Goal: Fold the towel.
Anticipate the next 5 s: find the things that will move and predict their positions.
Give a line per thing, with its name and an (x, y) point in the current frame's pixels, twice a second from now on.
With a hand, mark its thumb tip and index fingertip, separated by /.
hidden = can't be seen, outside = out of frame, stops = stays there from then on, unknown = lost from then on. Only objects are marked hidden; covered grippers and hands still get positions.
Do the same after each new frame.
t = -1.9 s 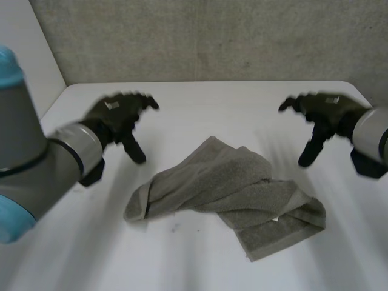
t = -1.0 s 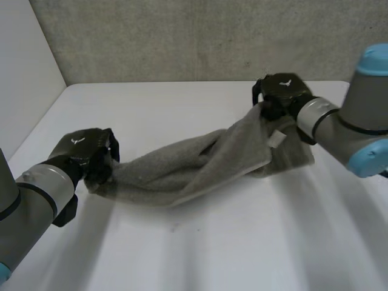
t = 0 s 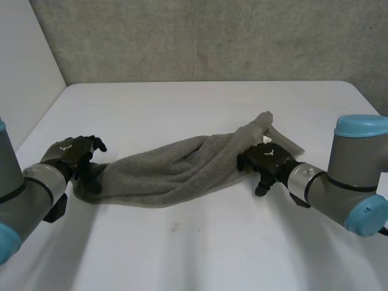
grey towel: (186, 167) (185, 165) (181, 164) (183, 163) (183, 163) (186, 129) (194, 114) (189, 170) (181, 169) (179, 166) (183, 176)
left robot hand: (97, 190)/(105, 150) (102, 206)/(115, 163) (106, 206)/(118, 164) (106, 206)/(119, 178) (104, 196)/(117, 175) (90, 117)/(100, 100) (86, 90)/(95, 73) (101, 177)/(114, 158) (90, 164)/(103, 144) (86, 165)/(98, 145) (91, 183)/(105, 165)
right robot hand: (259, 193)/(241, 168) (247, 171)/(230, 149) (248, 137)/(237, 127) (254, 131)/(244, 121) (260, 138)/(249, 128) (280, 99)/(270, 88) (298, 81)/(287, 68) (286, 189)/(270, 174) (289, 203)/(276, 181) (300, 187)/(289, 169) (313, 181)/(300, 173)

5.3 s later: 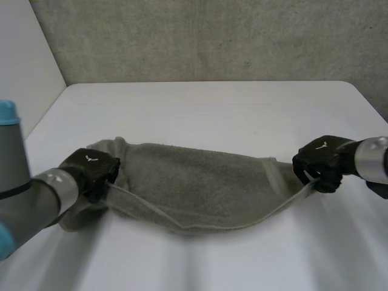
grey towel: (187, 187) (193, 42) (196, 99) (199, 155) (201, 164) (201, 162) (197, 148) (196, 134) (200, 108) (202, 128) (202, 149)
left robot hand: (95, 199)/(112, 182) outside outside (100, 187)/(113, 170) (103, 196)/(116, 177) (97, 207)/(110, 186) (55, 157)/(75, 134) (63, 106)/(80, 86) (85, 99)/(97, 85) (92, 145)/(105, 130) (94, 170)/(106, 153)
right robot hand: (319, 187)/(305, 183) outside outside (290, 201)/(278, 192) (309, 189)/(298, 182) (324, 178)/(313, 170) (350, 142)/(335, 132) (346, 93)/(332, 84) (329, 89)/(315, 84) (318, 148)/(305, 142) (308, 185)/(296, 175)

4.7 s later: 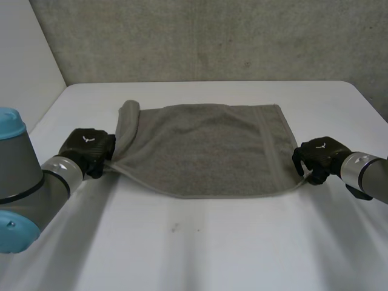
grey towel: (202, 151) (202, 148) (202, 149) (207, 157) (211, 171) (212, 169) (212, 156) (207, 156) (207, 156) (218, 157) (229, 158)
left robot hand: (97, 175)/(109, 158) (92, 166)/(104, 150) (93, 168)/(104, 152) (92, 199)/(106, 182) (93, 209)/(109, 189) (105, 183)/(121, 162) (126, 135)/(138, 116) (107, 151)/(128, 106) (104, 188)/(127, 139) (108, 189)/(130, 140) (112, 189)/(134, 140)
right robot hand: (312, 181)/(301, 174) (306, 189)/(293, 176) (313, 196)/(296, 181) (327, 181)/(314, 173) (347, 179)/(330, 169) (340, 161)/(326, 148) (316, 128)/(309, 117) (316, 139)/(298, 95) (315, 184)/(300, 160) (333, 174)/(320, 155) (351, 164)/(339, 150)

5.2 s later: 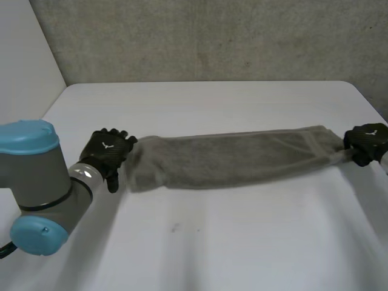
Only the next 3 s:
grey towel: (233, 159) (258, 162) (229, 164) (228, 164) (213, 164) (196, 167) (196, 169)
left robot hand: (113, 190)/(135, 141) (115, 189)/(137, 140) (112, 184)/(133, 133) (154, 166)/(176, 113) (150, 167)/(173, 111) (119, 165)/(138, 109) (177, 147)/(194, 91)
right robot hand: (358, 160)/(347, 149) outside (187, 186)/(162, 166) (272, 193)/(250, 168) (271, 149)/(256, 132) (184, 194)/(158, 172) (233, 165)/(214, 114)

